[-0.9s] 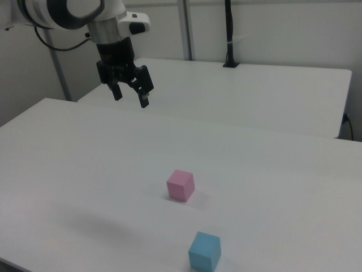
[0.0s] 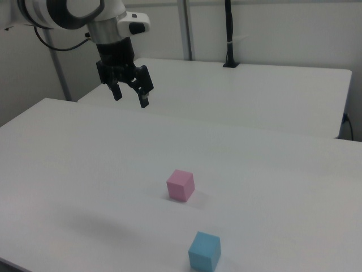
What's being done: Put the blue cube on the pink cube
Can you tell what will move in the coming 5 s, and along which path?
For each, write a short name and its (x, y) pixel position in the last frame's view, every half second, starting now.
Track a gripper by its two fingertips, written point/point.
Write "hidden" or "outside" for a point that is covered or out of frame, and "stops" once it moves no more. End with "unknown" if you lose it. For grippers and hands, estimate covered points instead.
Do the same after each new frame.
blue cube: (205, 252) (205, 252) (205, 252) (205, 252) (205, 251) (204, 249) (204, 248) (198, 231) (189, 204) (179, 178) (177, 169)
robot gripper: (118, 99)/(145, 107) (121, 125)/(155, 130) (131, 156)/(171, 160) (168, 205)/(206, 210) (183, 227)/(218, 233) (187, 234)/(216, 240) (190, 241)/(214, 248) (187, 227)/(207, 234) (179, 201)/(197, 207) (170, 176)/(188, 180) (162, 152)/(183, 158)

